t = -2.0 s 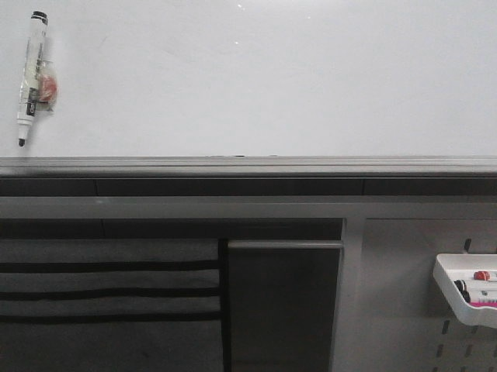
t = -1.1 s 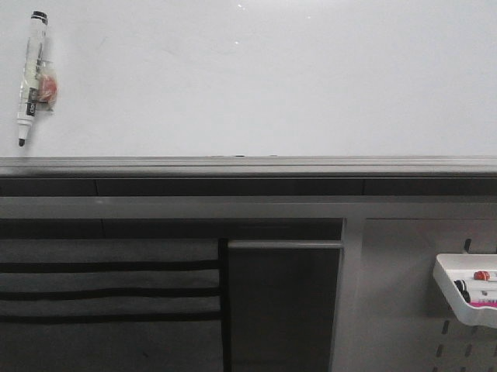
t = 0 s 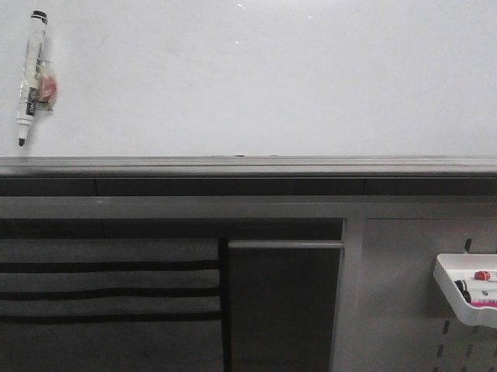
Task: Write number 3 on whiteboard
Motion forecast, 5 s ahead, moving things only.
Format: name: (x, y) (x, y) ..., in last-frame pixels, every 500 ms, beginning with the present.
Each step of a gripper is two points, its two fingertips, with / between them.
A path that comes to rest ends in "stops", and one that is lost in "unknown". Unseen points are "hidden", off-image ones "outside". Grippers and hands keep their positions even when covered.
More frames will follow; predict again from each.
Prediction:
black whiteboard marker with taped red magnet: (33, 79) (33, 79) (33, 79) (33, 79) (33, 79) (33, 79) (33, 79) (33, 79) (33, 79) (27, 70) (19, 59)
left gripper: outside outside outside outside outside outside outside (62, 124)/(54, 91) (51, 113)/(57, 86) outside outside

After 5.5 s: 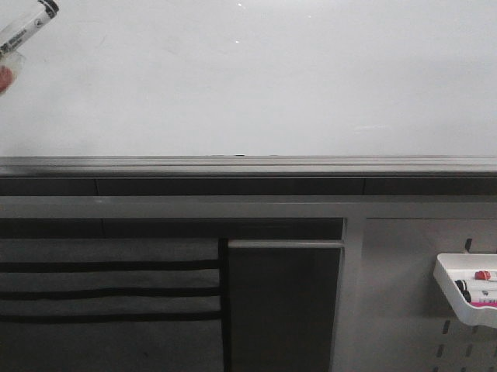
black whiteboard marker with taped red magnet: (11, 47) (90, 45) (101, 46) (101, 46) (101, 46) (195, 28) (385, 15) (432, 14) (370, 15) (308, 15) (290, 35)
left gripper: outside (45, 115)/(53, 77) (59, 122)/(68, 84) (59, 122)/(68, 84) (58, 122)/(68, 84) outside outside outside outside outside outside
right gripper: outside outside (266, 5)/(275, 1) (152, 39)/(183, 41) (136, 45)/(163, 49) outside outside outside outside (312, 11)/(296, 8) (319, 29)/(301, 25)

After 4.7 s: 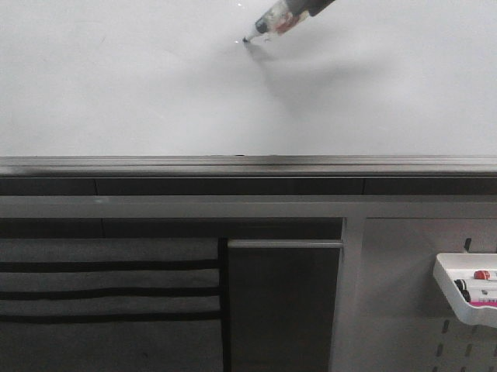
black whiteboard marker with taped red magnet: (283, 16) (295, 47) (295, 69) (254, 51) (330, 7) (331, 9) (282, 5) (286, 10) (288, 12) (139, 19) (75, 34)
left gripper: outside outside outside outside outside outside (139, 35)/(132, 15) (253, 67)/(249, 33) (258, 60)/(252, 27) (130, 59)/(122, 34) (74, 71)/(74, 43)
right gripper: (312, 11)/(296, 8) (323, 41)/(304, 37) (324, 61)/(303, 56) (283, 43)/(263, 40) outside (432, 8)/(443, 5) outside (352, 3)/(361, 2) (354, 4)/(363, 2) outside outside

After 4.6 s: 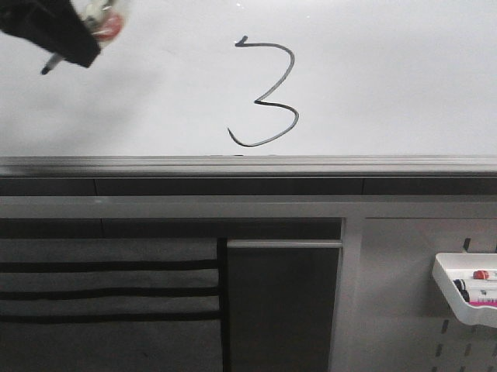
black whiteboard marker with taped red magnet: (96, 21) (70, 37) (45, 53) (40, 55) (39, 55) (39, 57) stops
left gripper: (92, 59)/(84, 37) (70, 74)/(71, 45) (48, 90)/(58, 53) (43, 92)/(56, 53) (45, 91)/(55, 52) (28, 38)/(19, 17) outside outside outside outside outside

